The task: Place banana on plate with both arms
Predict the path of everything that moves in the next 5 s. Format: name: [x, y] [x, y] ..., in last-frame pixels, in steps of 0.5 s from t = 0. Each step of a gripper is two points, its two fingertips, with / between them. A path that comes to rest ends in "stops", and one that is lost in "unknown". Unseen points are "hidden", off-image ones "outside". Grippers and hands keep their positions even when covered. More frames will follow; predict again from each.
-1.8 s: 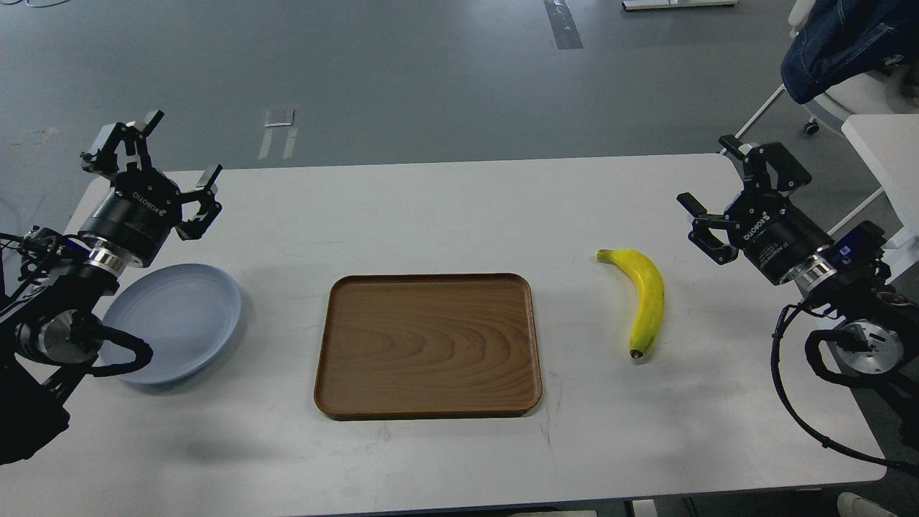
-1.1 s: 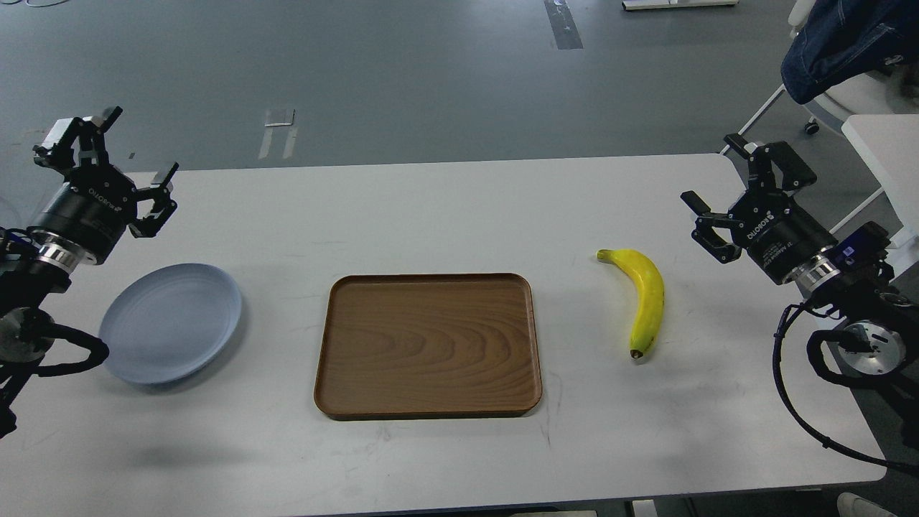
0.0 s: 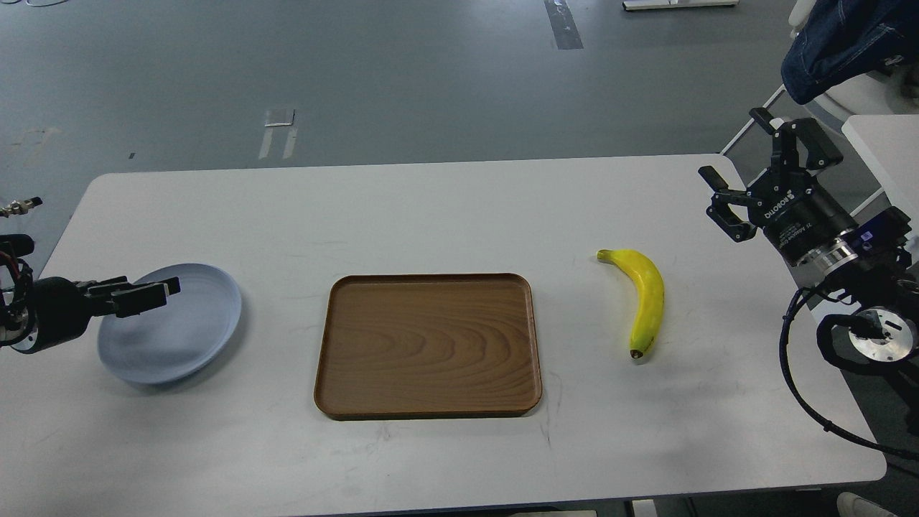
light blue plate: [171, 323] [171, 323] [171, 323] [171, 323] [174, 325] [184, 320] [219, 268] [313, 267] [385, 303] [445, 332] [448, 334]
robot's left gripper: [179, 286]/[132, 286] [144, 302]/[92, 302] [139, 321]/[88, 324] [132, 328]/[95, 332] [118, 333]/[117, 333] [117, 327]/[117, 327] [164, 259]/[164, 259] [296, 237]/[296, 237] [389, 273]/[389, 273] [405, 291]/[405, 291] [418, 299]/[405, 292]
robot's right gripper: [759, 113]/[708, 167] [758, 116]/[707, 170] [758, 116]/[707, 170] [762, 115]/[710, 168] [762, 115]/[710, 168] [761, 115]/[709, 168] [761, 115]/[709, 168] [765, 114]/[713, 168] [790, 109]/[736, 163] stops

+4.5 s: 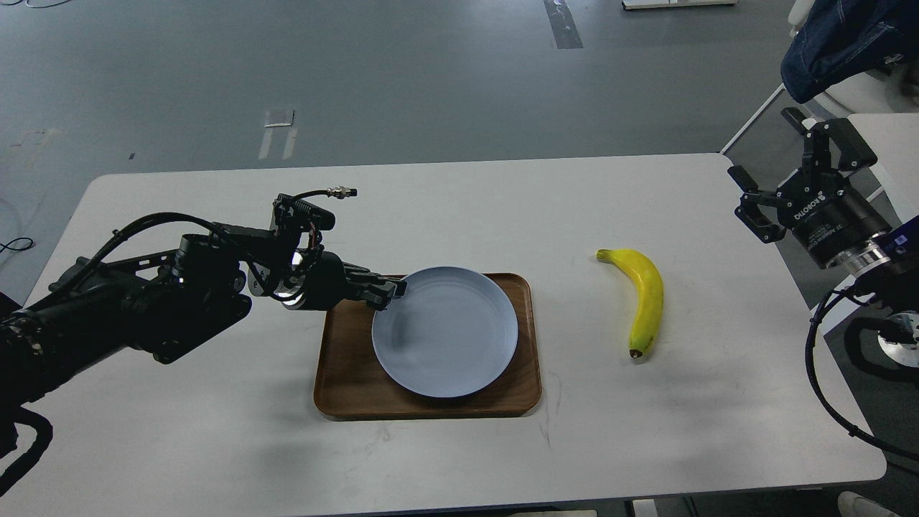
yellow banana: [643, 296] [643, 296] [643, 296] [643, 296] [643, 296] [643, 296] [643, 296] [641, 298] [638, 287] [594, 221] [466, 283]
robot's left gripper: [405, 292]/[405, 292] [419, 299]/[403, 292] [423, 271]/[385, 258] [303, 119]/[304, 169] [212, 121]/[248, 173] [218, 121]/[253, 174] [218, 122]/[253, 175] [217, 121]/[252, 174] [214, 120]/[249, 173] [214, 114]/[250, 168] [213, 109]/[249, 163]
robot's right gripper: [791, 113]/[738, 167] [791, 116]/[738, 169] [791, 116]/[738, 170] [790, 117]/[737, 171] [773, 141]/[744, 197] [682, 221]/[716, 239] [638, 277]/[680, 279] [632, 297]/[654, 296] [650, 297]/[650, 297] [586, 221]/[586, 221] [472, 282]/[472, 282]

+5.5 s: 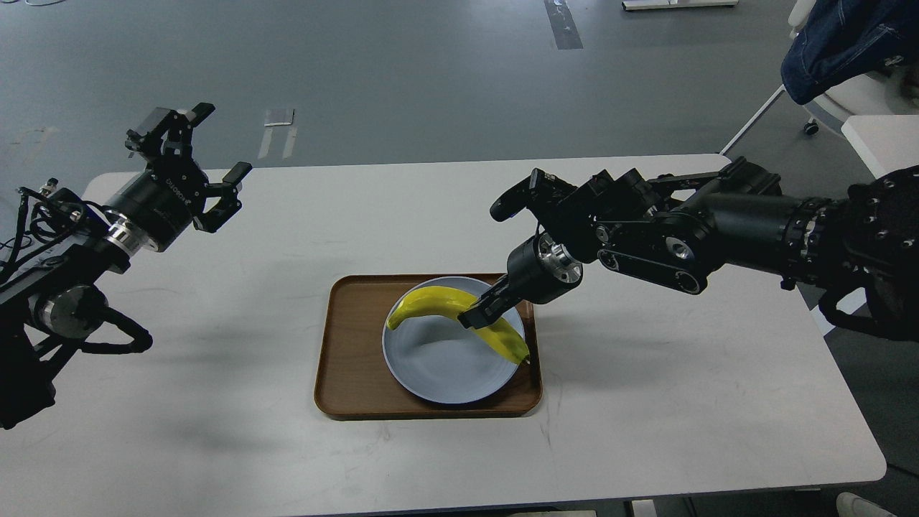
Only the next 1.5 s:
robot's right gripper: [473, 317]/[473, 317] [447, 332]/[481, 304] [452, 223]/[494, 218] [625, 49]/[616, 107]

